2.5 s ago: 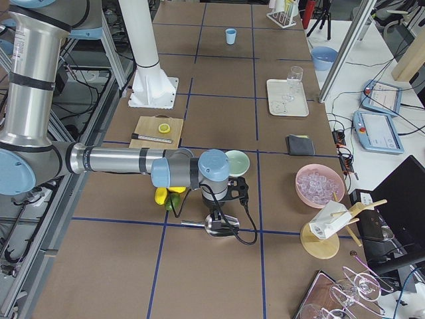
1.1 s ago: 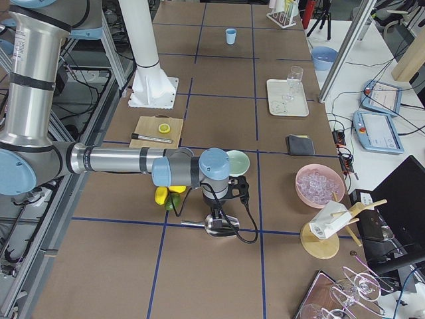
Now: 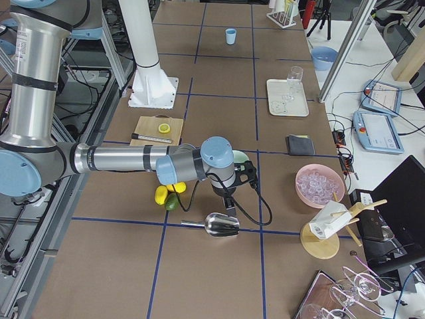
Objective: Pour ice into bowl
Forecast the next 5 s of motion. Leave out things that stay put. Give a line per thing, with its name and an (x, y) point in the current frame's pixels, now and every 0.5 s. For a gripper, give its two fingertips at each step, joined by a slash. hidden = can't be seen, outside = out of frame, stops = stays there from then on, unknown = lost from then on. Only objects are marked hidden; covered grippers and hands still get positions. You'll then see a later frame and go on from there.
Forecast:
pale green bowl: (236, 163) (236, 163) (236, 163) (236, 163) (235, 162) (236, 156) (239, 138) (239, 118) (236, 97) (233, 81) (230, 82)
robot's right gripper: (225, 190)/(231, 212) (230, 177)/(235, 198) (231, 165)/(236, 183) (234, 168)/(238, 185) (235, 172)/(237, 180) (237, 168)/(237, 169) (241, 146)/(241, 147) (239, 120)/(239, 121) (233, 98)/(233, 99) (231, 89)/(231, 89) (227, 90)/(227, 91)

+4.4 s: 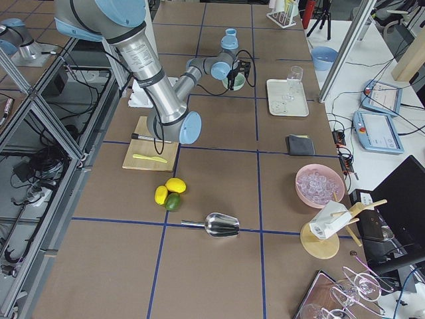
robot's left gripper: outside outside outside outside outside outside outside outside (254, 7)/(250, 13) (245, 17)/(243, 23) (240, 23)/(239, 29)
robot's right gripper: (232, 89)/(232, 90) (228, 90)/(228, 90) (228, 89)/(227, 92) (240, 81)/(238, 92) (251, 96)/(253, 110) (261, 132)/(268, 148) (251, 174)/(257, 194) (238, 191)/(241, 214) (236, 193)/(239, 216) stops

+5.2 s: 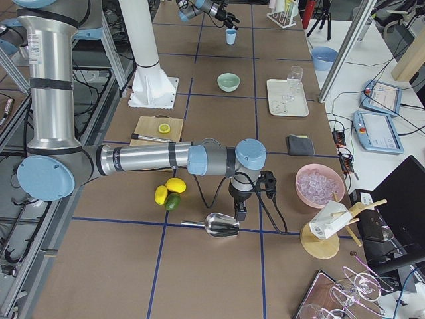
robot's left gripper: (238, 24)/(237, 31) (236, 27)/(235, 33) (235, 28)/(233, 34) (234, 29)/(232, 35) (232, 31)/(231, 37) (232, 32)/(231, 38) (232, 34)/(232, 40) (233, 35)/(232, 41) (233, 36)/(232, 42) stops

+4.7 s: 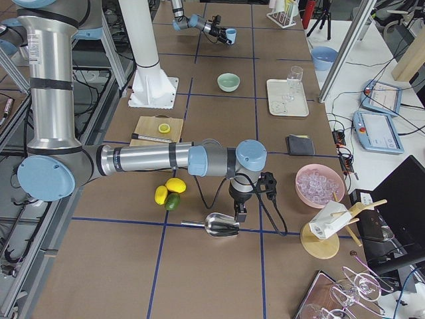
light blue cup: (230, 36) (230, 37) (230, 37) (231, 40) (234, 50) (236, 56) (237, 61) stops
robot's left gripper: (232, 38)/(231, 44) (232, 39)/(232, 43) (233, 37)/(231, 42) (234, 42)/(231, 48) (240, 53)/(235, 60) (243, 62)/(238, 70) (244, 60)/(239, 69) (245, 59)/(240, 67) (243, 62)/(240, 69) (242, 63)/(239, 67) (242, 61)/(239, 65)
robot's right gripper: (235, 196)/(237, 219) (235, 196)/(237, 218) (234, 197)/(237, 220) (234, 200)/(236, 223) (235, 202)/(237, 225) (236, 203)/(237, 227) (236, 204)/(237, 228) (236, 205)/(236, 229) (234, 207)/(234, 231) (232, 209)/(231, 233) (231, 210)/(230, 234)

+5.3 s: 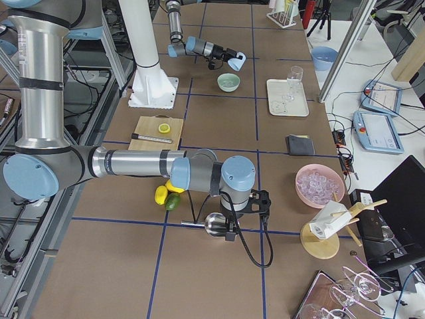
light blue cup: (237, 62) (240, 58) (243, 55) (246, 51) (244, 40) (242, 31) (242, 28) (241, 24) (236, 33) stops
robot's left gripper: (242, 60)/(240, 64) (243, 58)/(241, 62) (245, 58)/(242, 65) (252, 52)/(246, 60) (252, 38)/(246, 46) (245, 35)/(240, 42) (241, 31)/(239, 35) (242, 27)/(241, 32) (237, 35)/(236, 40) stops
robot's right gripper: (231, 211)/(229, 235) (230, 212)/(228, 237) (228, 212)/(227, 237) (227, 216)/(224, 241) stops

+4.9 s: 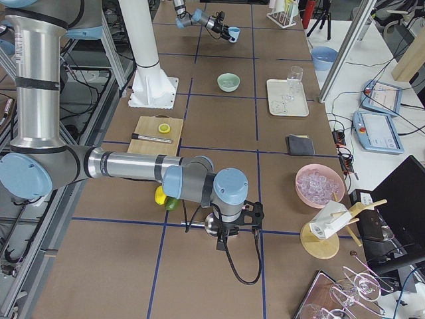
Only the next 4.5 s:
robot's left gripper: (235, 37)/(234, 42) (234, 38)/(233, 43) (234, 36)/(232, 43) (235, 32)/(234, 39) (237, 27)/(236, 33) (238, 27)/(234, 34) (246, 20)/(240, 29) (255, 4)/(249, 14) outside/(254, 1) outside
robot's right gripper: (225, 218)/(222, 244) (225, 218)/(222, 244) (225, 218)/(222, 243) (226, 218)/(223, 243) (227, 217)/(224, 243) (228, 217)/(225, 242) (228, 217)/(225, 242) (229, 216)/(226, 241) (229, 216)/(226, 241) (232, 212)/(229, 238)

